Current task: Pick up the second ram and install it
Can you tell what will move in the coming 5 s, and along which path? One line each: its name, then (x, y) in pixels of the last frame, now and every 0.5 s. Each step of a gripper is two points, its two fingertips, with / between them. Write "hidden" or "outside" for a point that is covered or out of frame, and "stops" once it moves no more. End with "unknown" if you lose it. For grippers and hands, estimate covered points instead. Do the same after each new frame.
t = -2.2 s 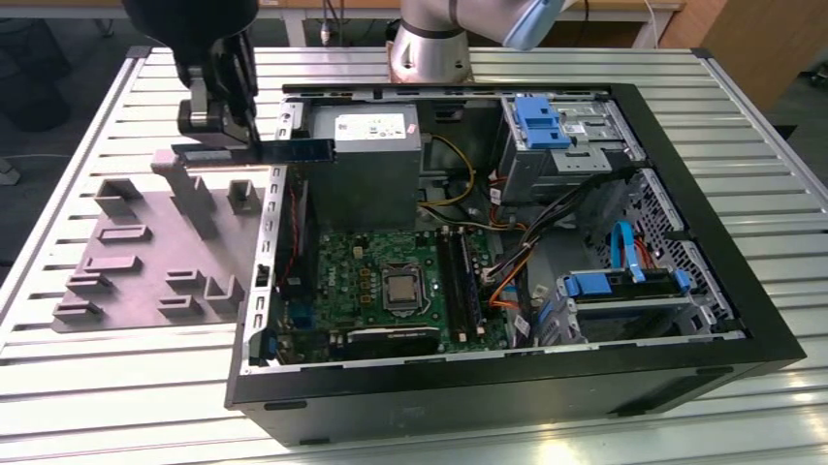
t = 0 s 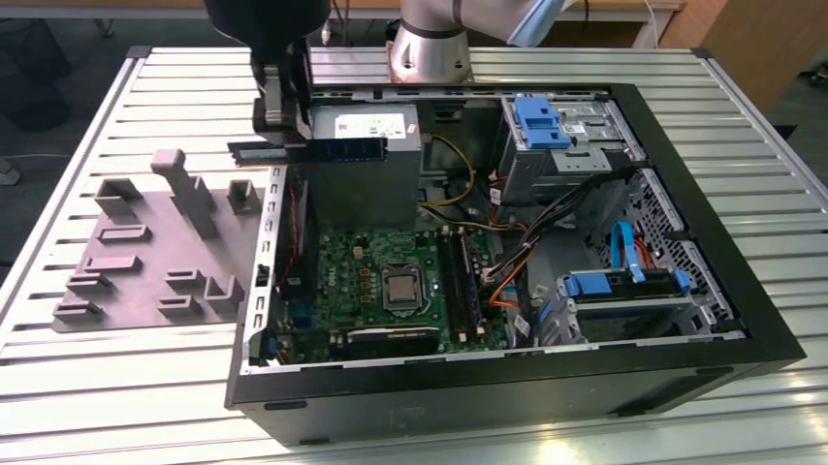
blue RAM stick: (308, 151) (319, 151) (331, 150) (339, 150) (346, 149) (353, 149) (359, 149) (365, 149) (369, 149) (386, 149) (406, 148)
gripper: (297, 169)/(297, 173) (309, 169)/(309, 172) (320, 168)/(320, 171) (331, 167)/(331, 170) (342, 166)/(342, 170) (353, 166)/(353, 169) (358, 165)/(358, 169) (358, 165)/(358, 169) (358, 165)/(358, 169) (370, 165)/(370, 168) (396, 163)/(396, 166)

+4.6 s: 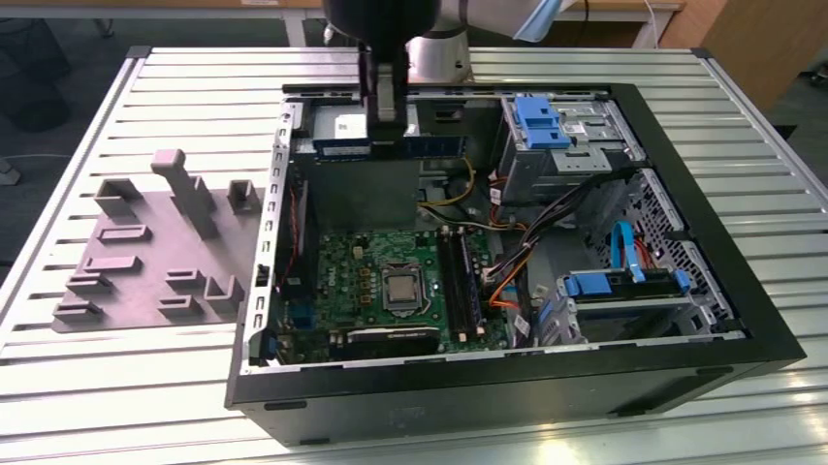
blue RAM stick: (389, 149) (410, 148) (423, 147) (427, 147) (439, 147) (445, 147) stops
gripper: (375, 164)/(376, 168) (401, 163)/(401, 166) (413, 162)/(414, 165) (415, 162)/(416, 165) (427, 161)/(427, 164) (438, 160)/(438, 164) stops

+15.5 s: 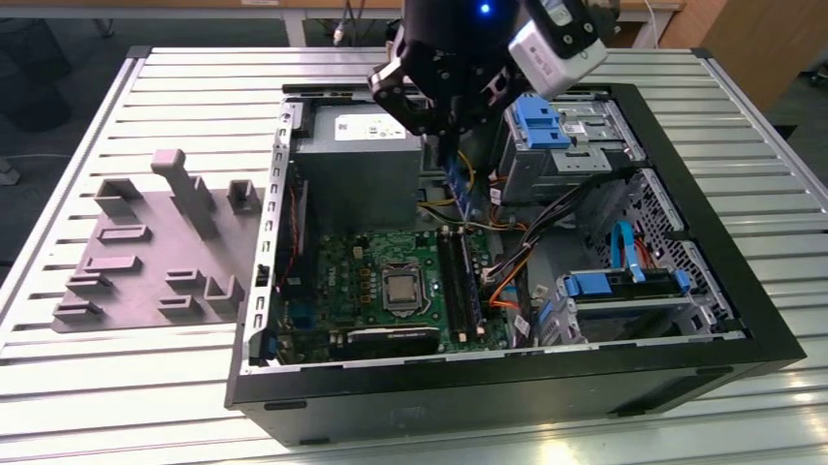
blue RAM stick: (450, 163) (450, 165) (450, 167) (450, 170) (451, 176) (452, 178) (452, 179) (452, 180) (453, 189) (454, 197) (454, 203)
gripper: (446, 168)/(443, 168) (447, 169)/(443, 170) (447, 171)/(443, 171) (448, 175)/(444, 175) (450, 180)/(446, 180) (450, 181)/(446, 181) (450, 181)/(446, 181) (450, 181)/(446, 181) (453, 185)/(450, 186) (453, 191)/(449, 192) (453, 197)/(449, 198)

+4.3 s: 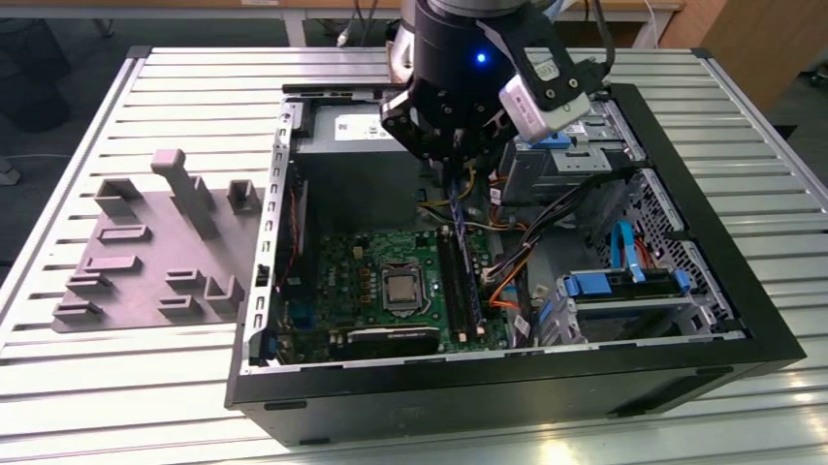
blue RAM stick: (454, 195) (454, 201) (454, 207) (454, 213) (455, 215) (455, 219) (455, 222) (455, 224) (456, 227) stops
gripper: (453, 189)/(450, 190) (453, 195)/(449, 196) (452, 201)/(448, 201) (452, 204)/(448, 204) (453, 205)/(449, 206) (454, 209)/(451, 209) (455, 213)/(451, 213) (455, 215)/(451, 215) (455, 217)/(451, 217) stops

